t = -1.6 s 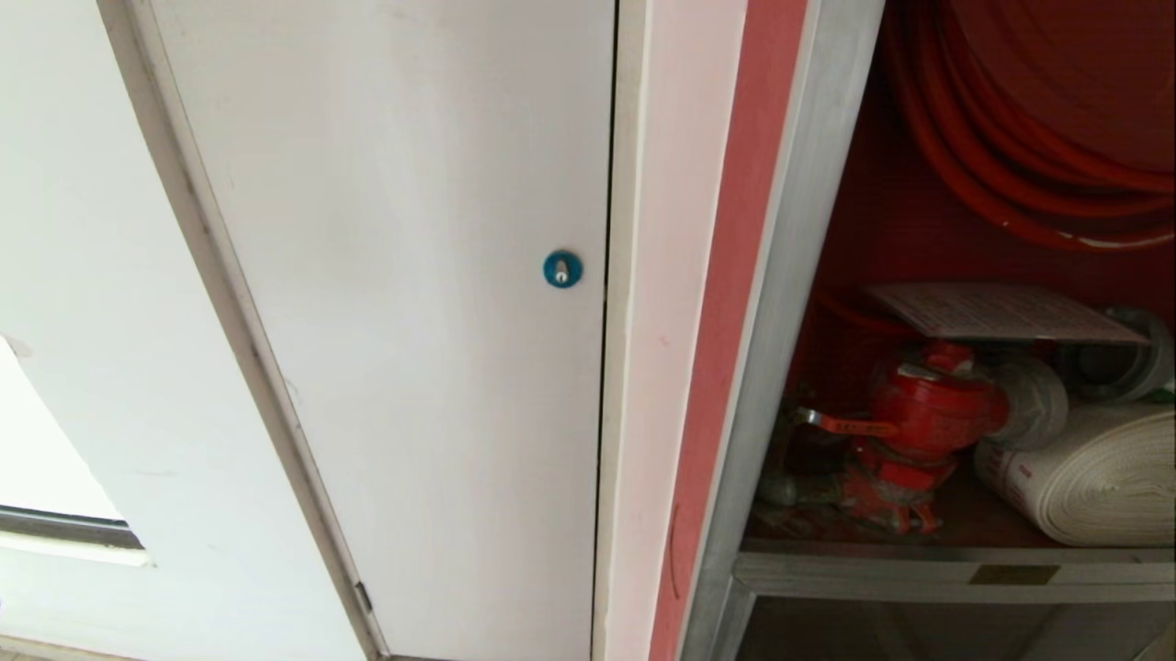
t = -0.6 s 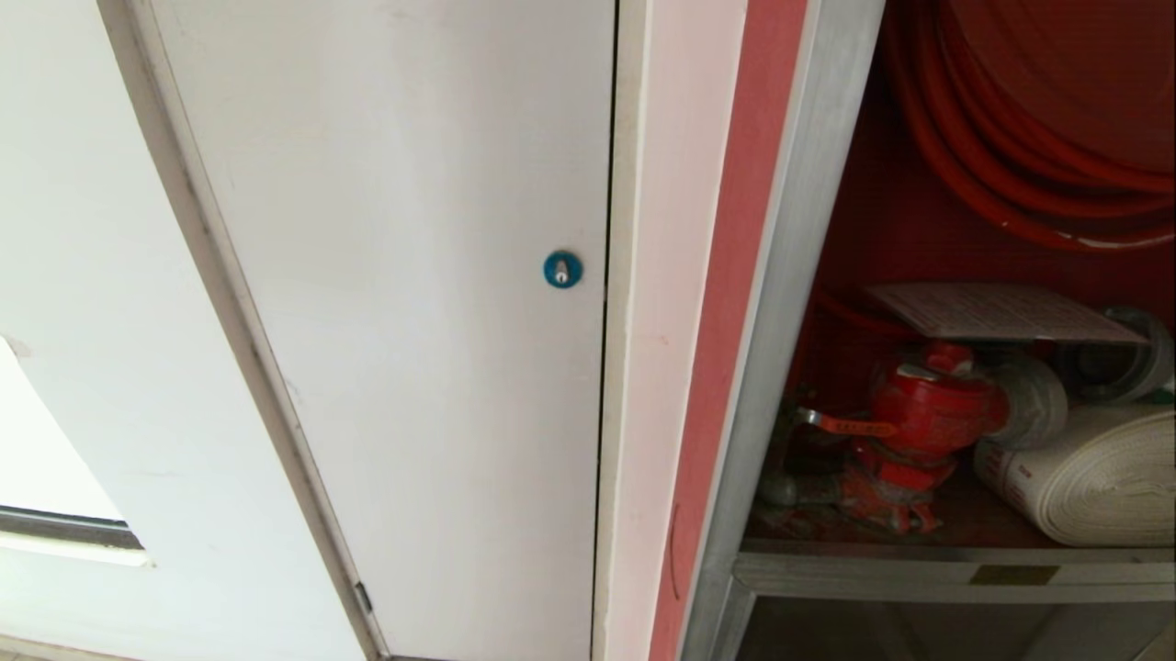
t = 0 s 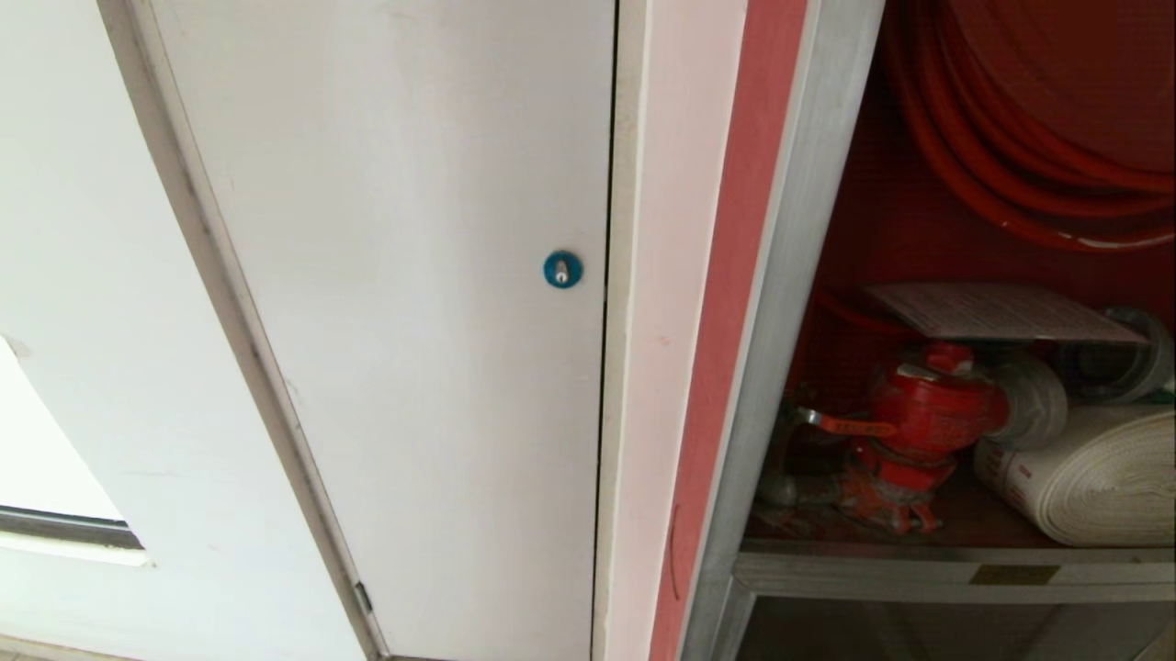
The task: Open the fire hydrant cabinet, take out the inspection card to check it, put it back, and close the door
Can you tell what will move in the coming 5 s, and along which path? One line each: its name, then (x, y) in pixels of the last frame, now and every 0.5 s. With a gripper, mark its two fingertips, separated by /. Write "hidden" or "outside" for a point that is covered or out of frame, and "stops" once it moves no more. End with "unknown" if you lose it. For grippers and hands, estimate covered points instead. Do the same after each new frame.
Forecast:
metal-framed glass cabinet door: hidden hidden (1098, 489) (1029, 321) (978, 243) (959, 219) (955, 215) stops

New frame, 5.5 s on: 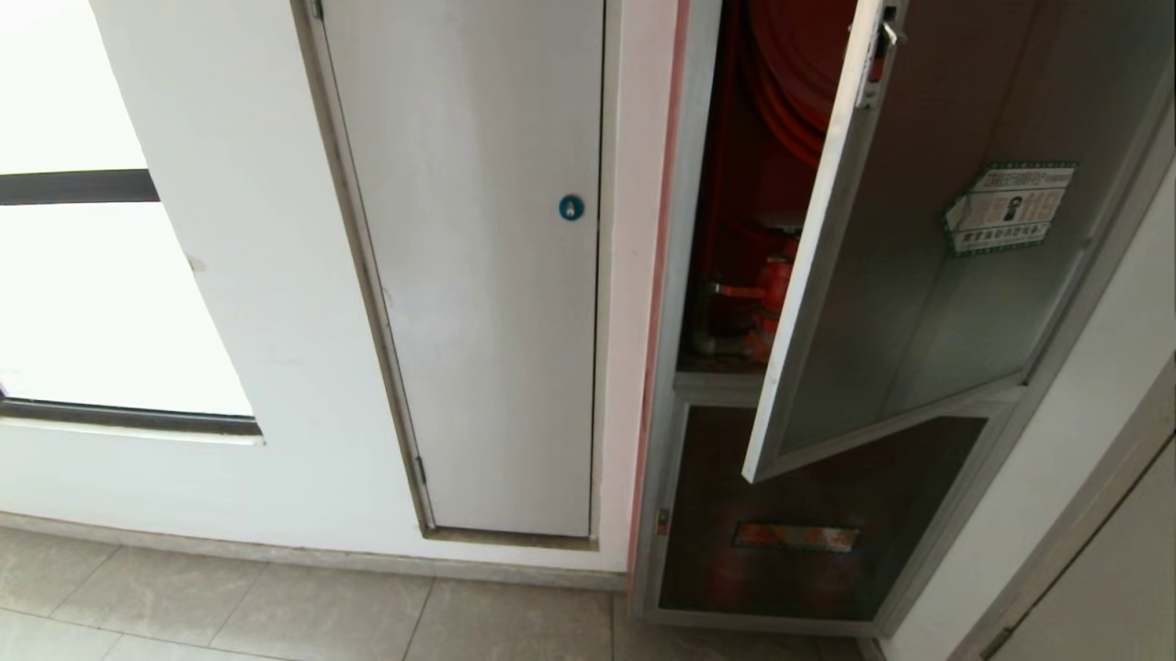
black gripper with white tips: outside (1113, 579)/(1120, 564) (913, 422)/(917, 409) (767, 366)/(772, 354) (743, 325)/(750, 317) (741, 292)/(750, 287) (742, 282)/(751, 277) (750, 274)/(759, 269) (759, 266)/(768, 261) (768, 259)/(778, 255) (779, 259)/(788, 255)

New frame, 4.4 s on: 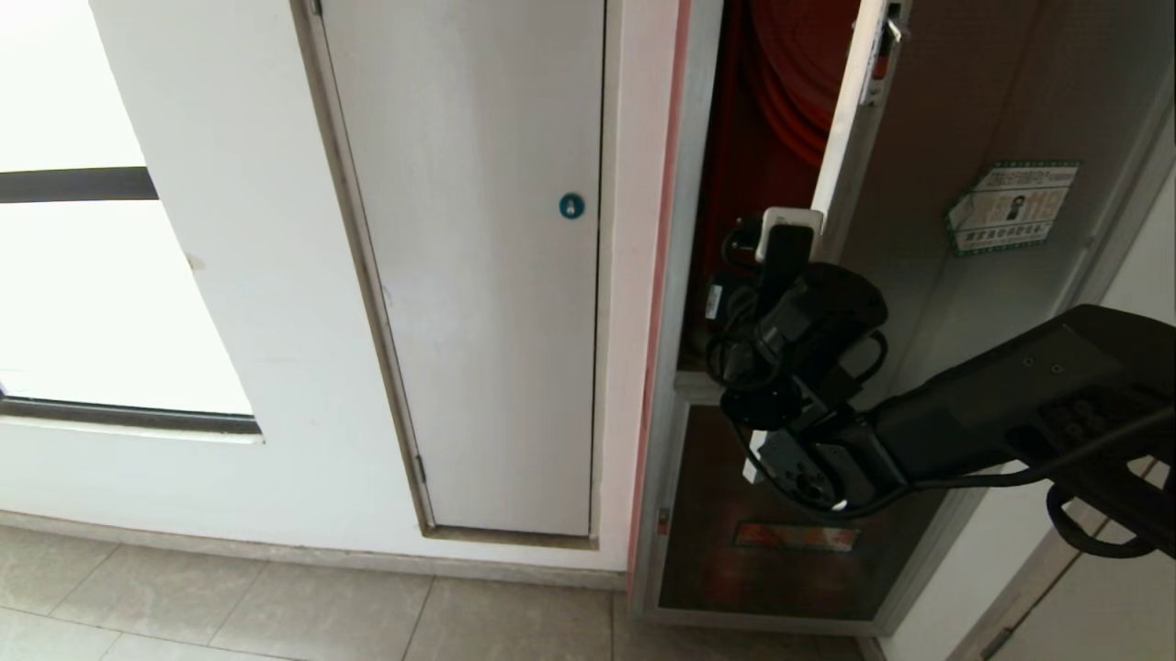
metal-framed glass cabinet door: (952, 211) (954, 212) (956, 212) (960, 214) (974, 220) (993, 228) (1013, 236) (1036, 246) (1059, 264) (1078, 297) (1090, 328)
black gripper with white tips: (766, 259)/(775, 255) (777, 259)/(786, 255) (787, 259)/(796, 255) (800, 259)/(809, 255) (826, 258)/(836, 254) (860, 256)/(869, 253) (892, 255)/(902, 252) (924, 255)/(935, 252) (965, 260)/(976, 256) (1022, 273)/(1033, 270) (1060, 278)/(1071, 276)

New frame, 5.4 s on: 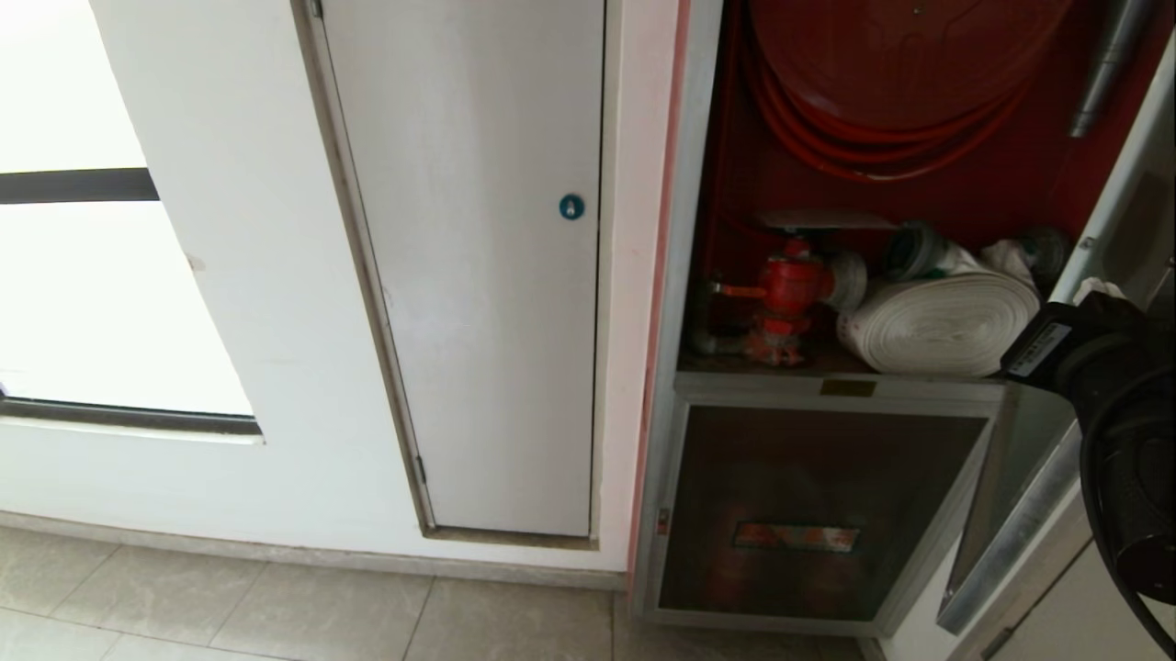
metal-framed glass cabinet door: (1095, 345) (1101, 374) (1106, 395) (1113, 393) (1121, 389) (1123, 379) (1125, 369) stops
black gripper with white tips: (1082, 283)/(1093, 281) (1131, 295)/(1141, 292) (1170, 316)/(1174, 314) outside outside outside outside outside outside outside outside

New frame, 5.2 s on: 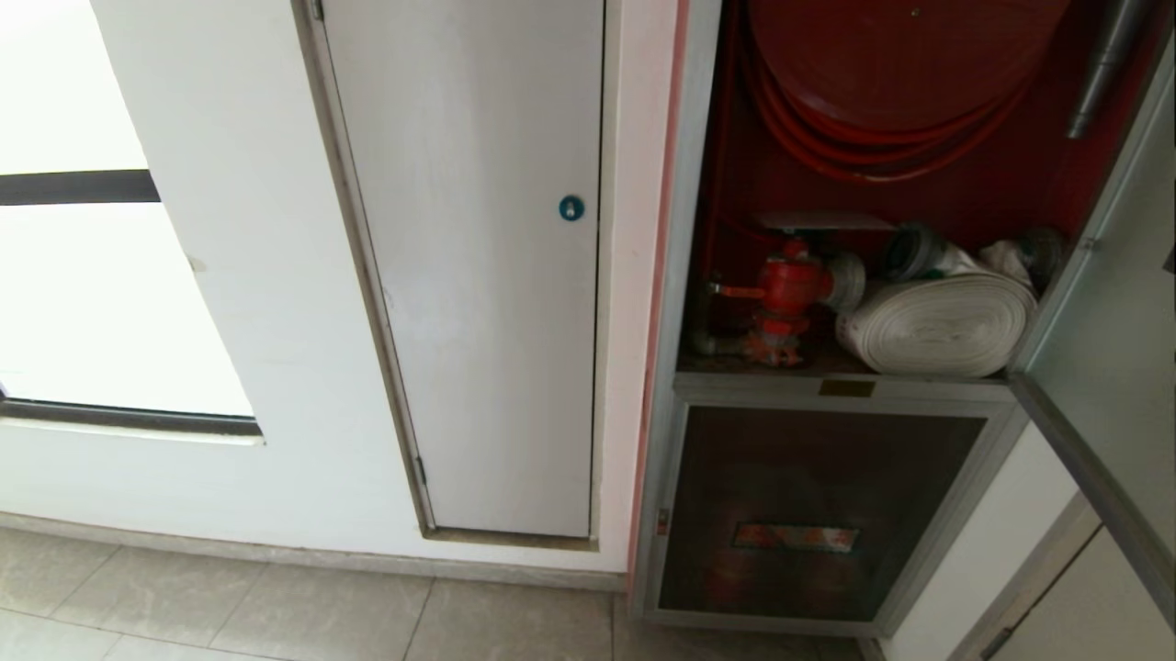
metal-framed glass cabinet door: (1125, 362) (1125, 362) (1125, 362) (1125, 362) (1125, 362) (1125, 362) (1125, 362) (1125, 362) (1125, 362) (1126, 363) (1141, 389)

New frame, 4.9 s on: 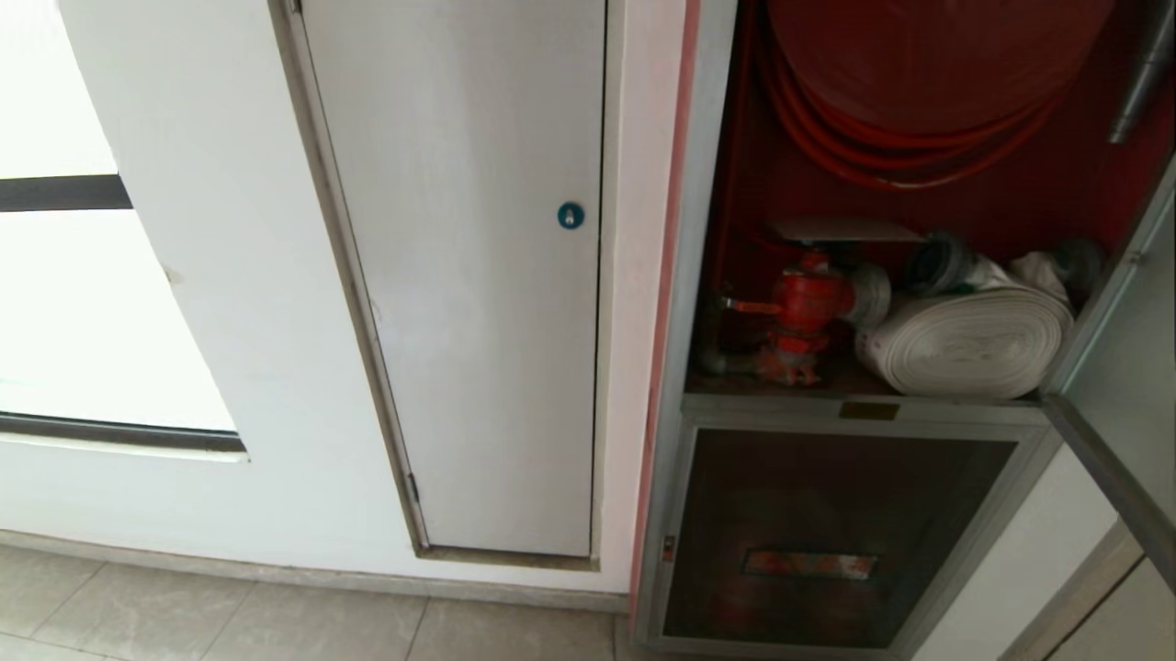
metal-framed glass cabinet door: (1136, 376) (1155, 426) (1172, 481) hidden hidden hidden hidden hidden hidden hidden hidden

